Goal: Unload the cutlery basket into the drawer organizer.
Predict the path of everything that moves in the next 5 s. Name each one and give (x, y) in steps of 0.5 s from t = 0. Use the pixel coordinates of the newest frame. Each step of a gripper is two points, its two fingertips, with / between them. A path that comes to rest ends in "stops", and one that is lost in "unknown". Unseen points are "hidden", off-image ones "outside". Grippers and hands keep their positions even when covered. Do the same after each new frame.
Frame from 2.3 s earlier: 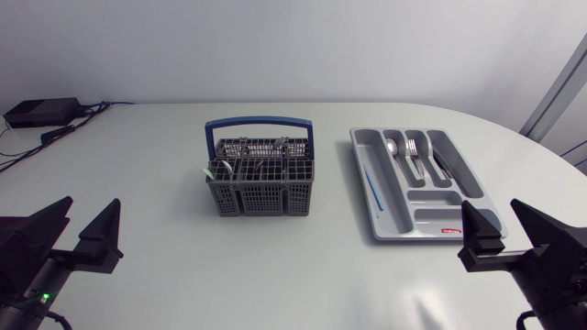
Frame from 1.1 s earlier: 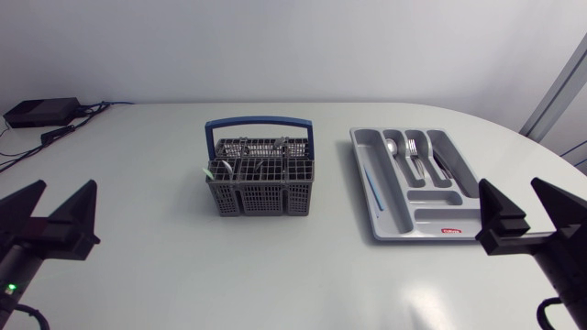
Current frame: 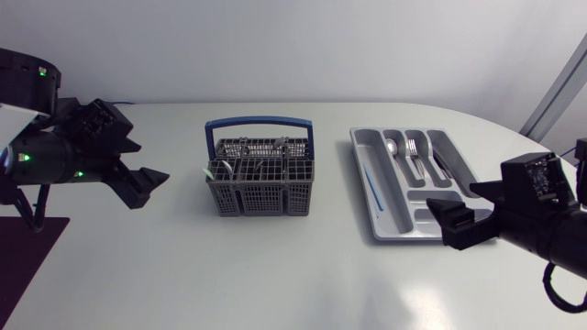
light green plastic spoon: (219, 186) (219, 186) (219, 186) (219, 186) (219, 186) (221, 185) (218, 174) (204, 154) (199, 134) (278, 144) (341, 161)
robot's left gripper: (143, 155)/(171, 186) (180, 151)/(187, 195) (203, 169)/(197, 193) (208, 171)/(203, 182) (210, 172)/(206, 179) (209, 175)/(209, 176) (206, 161)/(205, 162) (191, 149)/(191, 150) (166, 112)/(166, 112) (255, 144)/(256, 145) (315, 154)/(316, 155)
robot's right gripper: (424, 204)/(470, 189) (400, 228)/(435, 196) (386, 229)/(417, 196) (381, 230)/(410, 197) (380, 235)/(409, 203) (379, 238)/(408, 206) (379, 238)/(408, 206) (385, 238)/(415, 204) (391, 234)/(424, 199) (386, 201)/(428, 162) (362, 183)/(400, 147)

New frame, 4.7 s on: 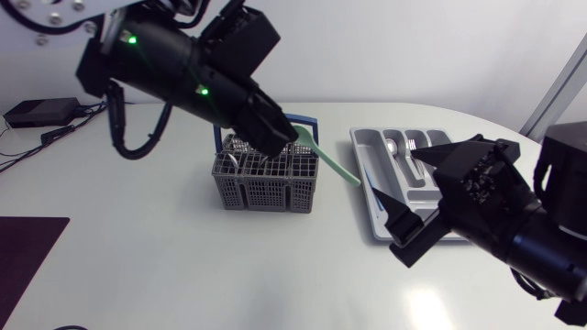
light green plastic spoon: (323, 155) (353, 165) (360, 161) (361, 164) (363, 172) (363, 182) (387, 194) (426, 206) (448, 205) (449, 219) (444, 225)
robot's left gripper: (294, 146)/(294, 147) (324, 158)/(325, 158) (331, 156)/(331, 156) (329, 156)/(330, 156) (332, 164)/(332, 164) (323, 147)/(336, 153) (256, 90)/(288, 100) (235, 120)/(264, 137) (226, 142)/(253, 162) (221, 151)/(246, 173) (221, 154)/(244, 178)
robot's right gripper: (372, 193)/(413, 154) (351, 177)/(385, 145) (340, 170)/(359, 151) (350, 169)/(361, 158) (353, 170)/(357, 166) (356, 173)/(359, 170) (377, 201)/(380, 197) (416, 212)/(417, 208) (443, 206)/(443, 204) (442, 224)/(442, 222) (446, 231)/(445, 208)

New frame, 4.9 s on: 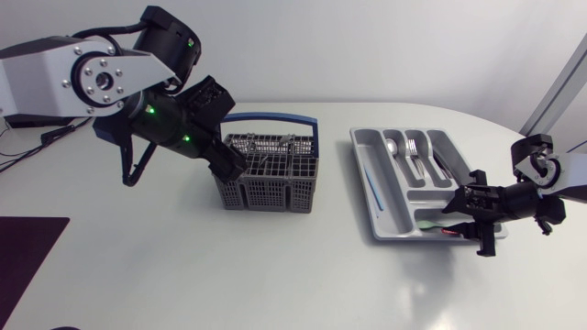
white plastic spoon: hidden (238, 176) (238, 176) (238, 176) (238, 176) (238, 176) (237, 170) (232, 161) (224, 148) (247, 132) (309, 156)
robot's left gripper: (222, 155)/(245, 177) (211, 126)/(222, 164) (225, 155)/(217, 187) (232, 142)/(223, 162) (232, 153)/(227, 163) (233, 163)/(232, 165) (232, 158)/(231, 159) (224, 144)/(224, 144) (213, 133)/(213, 133) (221, 114)/(221, 114) (289, 156)/(289, 156)
robot's right gripper: (442, 233)/(442, 215) (451, 240)/(452, 202) (443, 256)/(447, 212) (423, 273)/(426, 225) (415, 271)/(419, 223) (409, 274)/(414, 227) (406, 278)/(410, 229) (408, 287)/(412, 235) (405, 290)/(414, 235) (388, 227)/(418, 178) (363, 195)/(389, 163)

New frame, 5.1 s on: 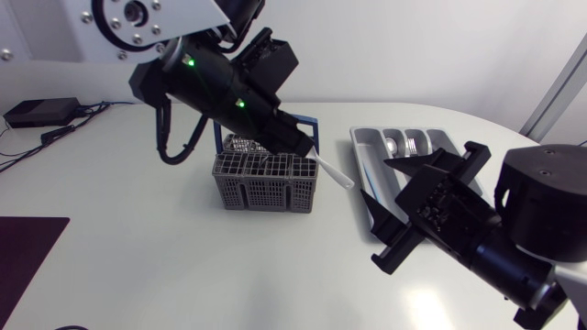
white plastic spoon: (323, 163) (350, 162) (355, 164) (357, 170) (357, 176) (402, 191) (421, 195) (440, 200) (446, 198) (452, 196) (455, 194)
robot's left gripper: (298, 157)/(298, 157) (319, 153)/(319, 153) (326, 156)/(326, 156) (328, 162)/(328, 162) (307, 146)/(327, 153) (241, 98)/(263, 110) (260, 150)/(275, 175) (263, 163)/(275, 186) (267, 161)/(276, 179) (263, 161)/(272, 179) (261, 159)/(271, 179)
robot's right gripper: (361, 193)/(386, 163) (342, 182)/(365, 156) (343, 171)/(356, 157) (345, 165)/(347, 162) (348, 173)/(350, 170) (391, 189)/(393, 186) (418, 191)/(420, 188) (427, 199)/(429, 197) (437, 194)/(438, 191) stops

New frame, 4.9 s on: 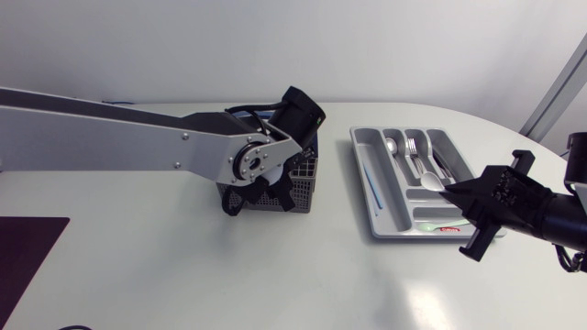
white plastic spoon: (454, 195) (458, 190) (462, 191) (474, 192) (473, 201) (458, 213) (448, 223) stops
small metal spoon: hidden hidden hidden hidden hidden hidden hidden hidden hidden (295, 153) (316, 153)
robot's left gripper: (262, 159)/(271, 179) (260, 154)/(270, 174) (255, 154)/(265, 173) (257, 159)/(262, 167) (261, 161)/(261, 162) (262, 147)/(263, 148) (261, 132)/(261, 133) (260, 131)/(260, 131) (252, 118)/(252, 119) (281, 137)/(281, 137) (308, 143)/(308, 143)
robot's right gripper: (439, 195)/(441, 192) (442, 189)/(444, 186) (447, 190)/(448, 188) (459, 192)/(460, 190) (466, 201)/(467, 198) (445, 217)/(444, 215) (445, 230)/(442, 207) (453, 221)/(454, 185) (415, 197)/(434, 153) (368, 185)/(387, 155) (336, 171)/(355, 149)

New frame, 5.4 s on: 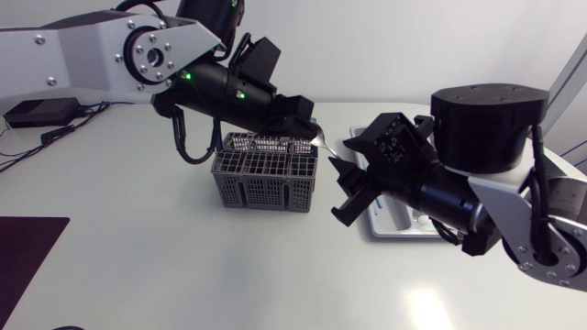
small metal spoon: (332, 152) (333, 152) (337, 157) (349, 169) (395, 195) (426, 204) (441, 212) (442, 222) stops
robot's left gripper: (314, 142)/(315, 142) (316, 142)/(316, 142) (308, 140)/(322, 141) (260, 93)/(293, 85) (221, 91)/(254, 95) (218, 104)/(251, 117) (200, 117)/(232, 137) (200, 123)/(232, 143) (189, 121)/(220, 146) (185, 175)/(203, 205) (200, 204)/(203, 209)
robot's right gripper: (329, 161)/(344, 145) (330, 155)/(334, 151) (330, 153)/(331, 153) (344, 172)/(345, 172) (397, 198)/(398, 198) (419, 209)/(419, 209) (438, 214)/(438, 214) (443, 225)/(443, 217) (455, 207)/(460, 182) (382, 153)/(393, 134) (343, 127)/(344, 127)

